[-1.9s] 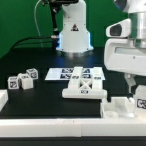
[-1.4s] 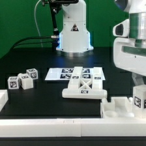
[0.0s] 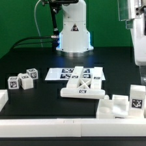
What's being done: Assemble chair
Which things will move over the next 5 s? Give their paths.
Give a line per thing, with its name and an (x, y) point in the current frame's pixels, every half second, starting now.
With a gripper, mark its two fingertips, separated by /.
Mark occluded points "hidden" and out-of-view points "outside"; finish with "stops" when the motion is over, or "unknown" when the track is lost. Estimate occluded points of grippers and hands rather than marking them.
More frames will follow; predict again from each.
gripper: (145, 76)/outside (144, 77)/outside (125, 69)/(131, 74) (120, 71)/(133, 75) (95, 71)/(115, 73) (91, 73)/(116, 74) (71, 74)/(98, 73) (59, 77)/(85, 75) (48, 78)/(73, 75) (35, 79)/(59, 75) (25, 73)/(48, 70)

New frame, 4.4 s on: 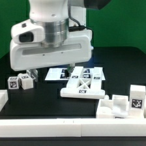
white chair leg: (26, 81) (26, 81) (26, 81) (26, 81) (26, 81) (26, 81) (28, 79) (31, 71) (39, 63) (53, 59) (74, 58)
gripper: (40, 80)/(64, 77) (24, 73)/(48, 70) (19, 77)/(42, 74) (17, 78)/(39, 75) (18, 81)/(39, 78) (17, 82)/(37, 79) (23, 81)/(32, 80) (28, 63)/(38, 61) (28, 61)/(40, 59) (56, 46)/(68, 45) (57, 50)/(70, 49)

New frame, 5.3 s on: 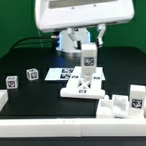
white chair leg: (137, 101) (137, 101) (137, 101) (137, 101) (137, 101) (137, 100) (139, 99) stops
white chair leg: (89, 60) (86, 61) (105, 81) (106, 81) (106, 86) (106, 94) (109, 97) (109, 98) (107, 98) (107, 98) (105, 97)
gripper: (83, 49)/(96, 47) (80, 48)/(94, 47) (101, 69)/(115, 68) (101, 66)/(115, 65) (99, 72)/(112, 71) (101, 80)/(115, 79) (100, 85)/(114, 85) (104, 85)/(117, 85) (98, 84)/(127, 82) (89, 88)/(120, 86) (89, 92)/(117, 91)

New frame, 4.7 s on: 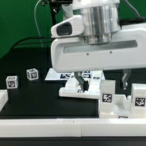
white chair leg: (139, 99) (139, 99) (138, 100) (143, 102) stops
white chair leg: (107, 98) (104, 97) (104, 97) (110, 99) (112, 100) stops
gripper: (89, 91)/(119, 90) (96, 91)/(110, 92) (101, 92)/(111, 95) (107, 93)/(112, 97) (98, 89)/(122, 95) (95, 91)/(125, 94) (103, 94)/(123, 95) (108, 93)/(119, 96) (115, 93)/(118, 98) (111, 90)/(130, 99) (105, 91)/(134, 96)

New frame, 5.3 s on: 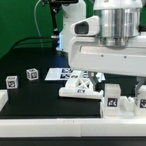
gripper: (102, 92)/(133, 96) (100, 94)/(130, 97) (107, 95)/(121, 97) (108, 93)/(119, 96) (110, 93)/(117, 97) (101, 89)/(128, 95) (98, 93)/(130, 95) (102, 95)/(121, 96) (105, 93)/(117, 96) (106, 94)/(112, 98) (110, 93)/(109, 98)

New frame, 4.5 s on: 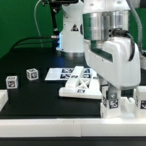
gripper: (106, 94)/(112, 98) (110, 93)/(109, 98) (106, 90)/(114, 101) (100, 91)/(121, 100) (105, 94)/(127, 98) (111, 94)/(121, 98) (117, 95)/(118, 100) (117, 91)/(119, 100) (119, 84)/(125, 96) (118, 82)/(131, 92) (121, 75)/(145, 82)

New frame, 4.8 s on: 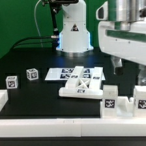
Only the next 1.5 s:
gripper: (123, 75)/(143, 83) (120, 76)/outside (115, 77)/(145, 78) (100, 81)/(129, 81)

